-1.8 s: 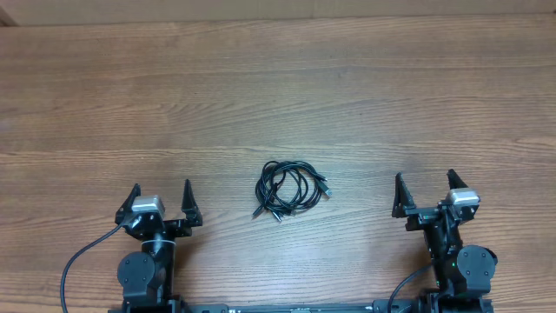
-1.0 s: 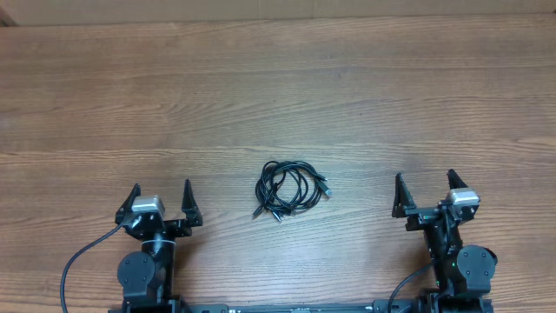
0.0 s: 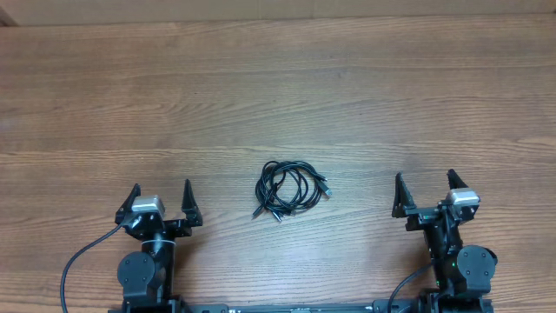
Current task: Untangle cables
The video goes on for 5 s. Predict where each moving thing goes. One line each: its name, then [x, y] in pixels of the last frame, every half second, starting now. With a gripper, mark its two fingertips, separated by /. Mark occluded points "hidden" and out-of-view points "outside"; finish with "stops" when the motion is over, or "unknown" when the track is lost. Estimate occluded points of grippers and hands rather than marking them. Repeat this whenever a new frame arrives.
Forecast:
robot's left gripper: [141, 185]/[187, 181] [141, 185]/[187, 181] [141, 185]/[187, 181] [141, 185]/[187, 181] [143, 189]/[189, 185] [153, 186]/[198, 186] [166, 174]/[209, 178] [194, 175]/[236, 187] [226, 181]/[264, 191] stops

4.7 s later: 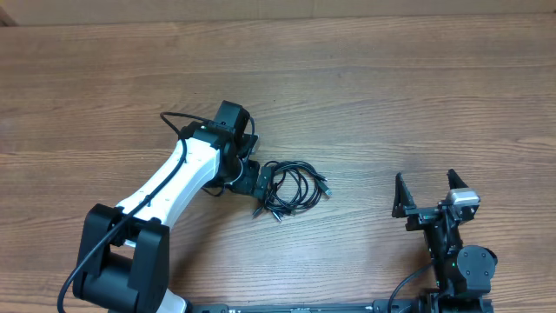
coiled black cable bundle: [290, 188] [291, 187] [291, 186] [293, 184] [294, 183] [298, 181] [304, 181] stops
robot's left gripper: [228, 183]/[265, 190] [227, 188]/[264, 195] [228, 189]/[265, 195] [230, 181]/[266, 191] [239, 161]/[268, 183] [252, 156]/[277, 180] [267, 150]/[289, 178] [253, 153]/[281, 175] [249, 167]/[281, 183] [257, 174]/[288, 187] [255, 164]/[288, 176]
robot's right gripper: [401, 177]/[449, 172] [401, 177]/[449, 172] [401, 177]/[449, 172] [401, 176]/[449, 172] [389, 180]/[437, 165] [356, 218]/[391, 179] [350, 229]/[378, 186] [351, 207]/[374, 166] [343, 180]/[363, 161] [344, 165]/[371, 143] [342, 190]/[356, 150]

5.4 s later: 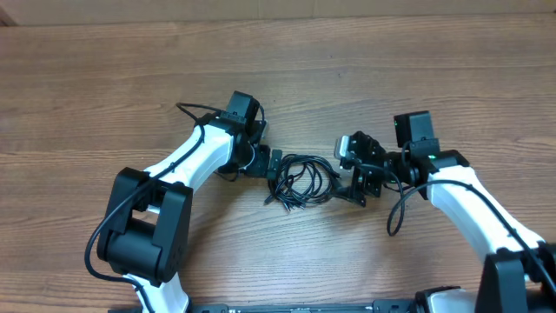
robot's left gripper: [242, 170]/[278, 173] [245, 181]/[281, 184] [245, 176]/[282, 177] [247, 142]/[283, 148] [228, 155]/[265, 158] [220, 166]/[257, 166] [231, 165]/[267, 167] [232, 162]/[268, 164] stops
robot's right gripper: [329, 192]/[335, 151] [320, 178]/[322, 143] [312, 185]/[313, 151] [304, 190]/[302, 157] [302, 186]/[301, 155] [299, 177]/[299, 153] [294, 179]/[292, 161] [291, 181]/[289, 165] [289, 176]/[288, 163] [289, 173]/[288, 159] [289, 169]/[288, 166]

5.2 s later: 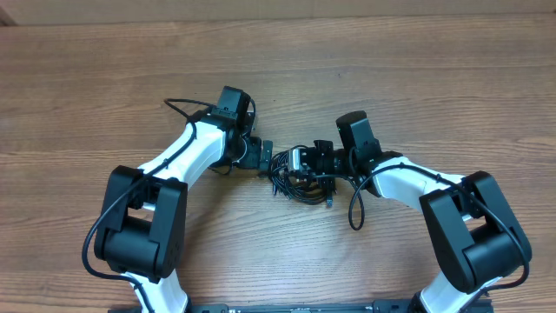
robot's left gripper: [232, 160]/[269, 162] [232, 159]/[269, 161] [232, 160]/[269, 162] [234, 160]/[270, 163] [251, 149]/[283, 159] [250, 155]/[281, 166] [252, 155]/[283, 167] stops

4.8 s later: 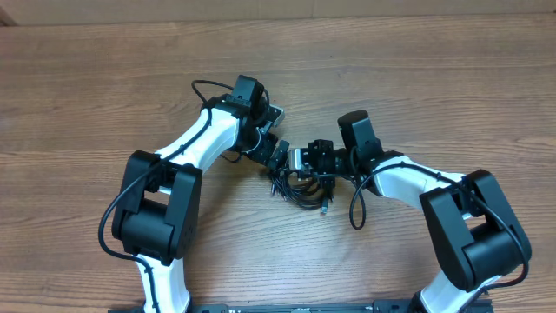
coiled black cable bundle: [301, 182] [307, 170] [311, 169] [317, 166] [328, 156] [339, 146] [333, 150] [323, 160] [318, 166] stops
robot's left gripper: [253, 152]/[284, 165] [255, 148]/[286, 160] [255, 148]/[287, 160] [257, 146]/[288, 158] [257, 146]/[288, 158] [257, 145]/[288, 158] [257, 145]/[288, 158] [257, 145]/[288, 158] [253, 148]/[285, 160] [230, 148]/[264, 159] [230, 147]/[264, 160]
robot's right gripper: [289, 167]/[289, 167] [298, 159]/[298, 159] [302, 157]/[302, 157] [309, 153]/[309, 153] [314, 145]/[314, 145] [341, 132]/[341, 132] [354, 136]/[354, 136] [340, 133]/[341, 131] [329, 152]/[335, 137] [314, 171]/[316, 152] [316, 163]/[316, 160]

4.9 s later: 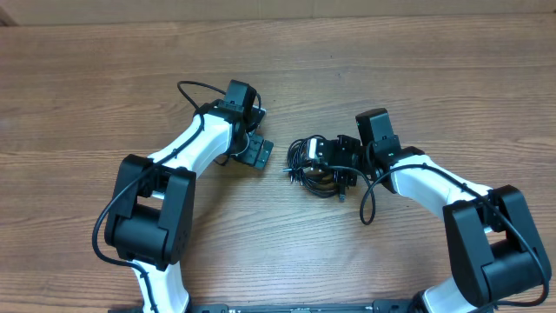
robot's left gripper: [230, 147]/[264, 160] [231, 148]/[265, 160] [240, 154]/[274, 165] [241, 153]/[275, 164] [245, 152]/[279, 162] [246, 152]/[280, 162] [246, 152]/[281, 161] [246, 152]/[281, 160] [252, 158]/[288, 162] [228, 159]/[264, 159] [242, 158]/[277, 162]
robot's right gripper: [316, 164]/[316, 160] [314, 164]/[314, 159] [310, 163]/[310, 161] [307, 166]/[307, 162] [307, 166]/[307, 162] [307, 166]/[307, 161] [306, 163]/[306, 161] [306, 161]/[306, 161] [306, 160]/[306, 160] [311, 154]/[311, 154] [313, 166]/[313, 166]

